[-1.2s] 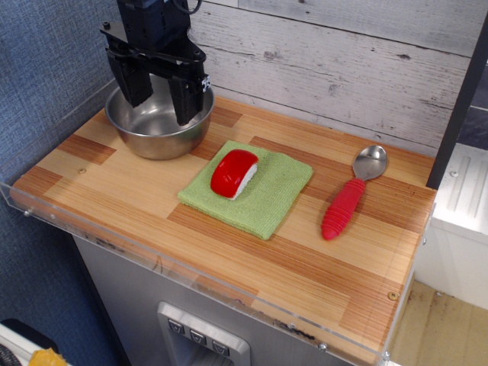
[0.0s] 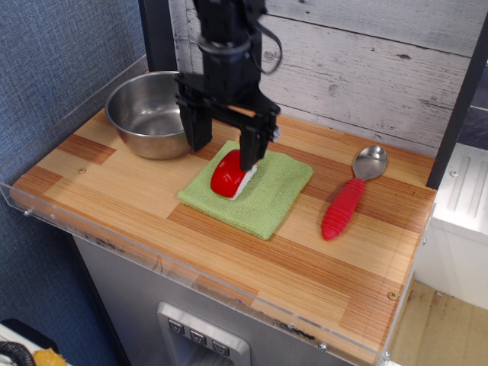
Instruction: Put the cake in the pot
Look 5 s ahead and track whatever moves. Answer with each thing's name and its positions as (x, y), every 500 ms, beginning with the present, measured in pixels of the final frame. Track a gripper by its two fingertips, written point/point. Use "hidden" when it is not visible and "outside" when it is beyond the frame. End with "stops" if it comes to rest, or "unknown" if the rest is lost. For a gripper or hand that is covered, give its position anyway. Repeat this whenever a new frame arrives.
red and white toy sushi cake: (234, 174) (234, 174) (233, 174) (212, 151) (181, 113) (158, 90) (168, 124) (166, 127) stops
black robot gripper: (199, 147)/(248, 168) (204, 164)/(253, 183) (210, 173)/(250, 190) (195, 153)/(229, 167) (165, 117)/(199, 128) (143, 91)/(177, 101) (151, 109)/(187, 119) (146, 93)/(189, 104) (146, 72)/(196, 83) (177, 82)/(228, 98) (196, 88)/(247, 108)

